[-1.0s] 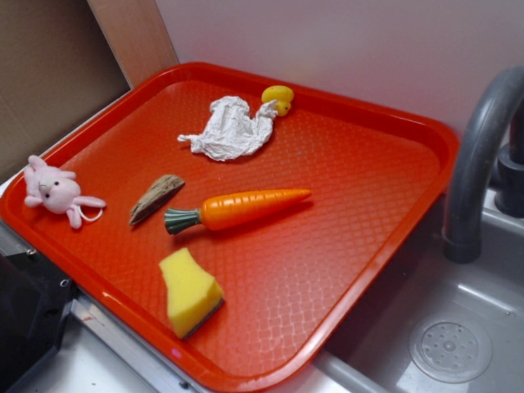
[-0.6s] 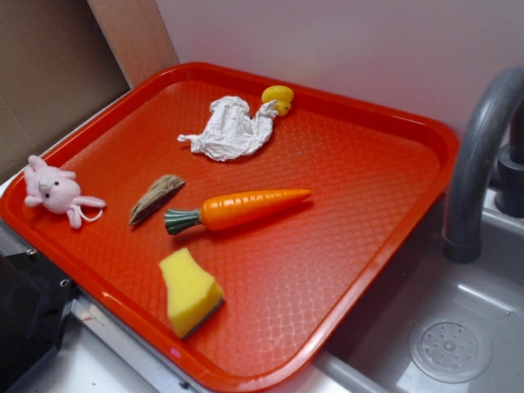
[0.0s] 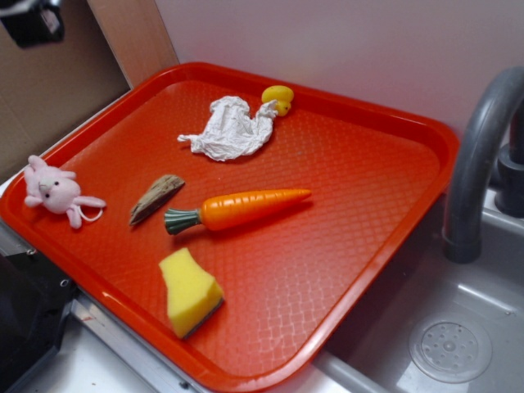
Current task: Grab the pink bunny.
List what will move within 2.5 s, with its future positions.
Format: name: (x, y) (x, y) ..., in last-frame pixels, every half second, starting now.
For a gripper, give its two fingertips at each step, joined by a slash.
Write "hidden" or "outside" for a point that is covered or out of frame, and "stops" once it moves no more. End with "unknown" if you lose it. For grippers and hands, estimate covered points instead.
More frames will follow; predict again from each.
pink plush bunny: (60, 192) (60, 192) (60, 192) (58, 198) (65, 182) (89, 129)
robot's right gripper: outside/(42, 33) outside/(53, 103) (0, 167)/(60, 150) (37, 189)/(83, 169) (54, 183)/(88, 176) (100, 96)/(130, 105)

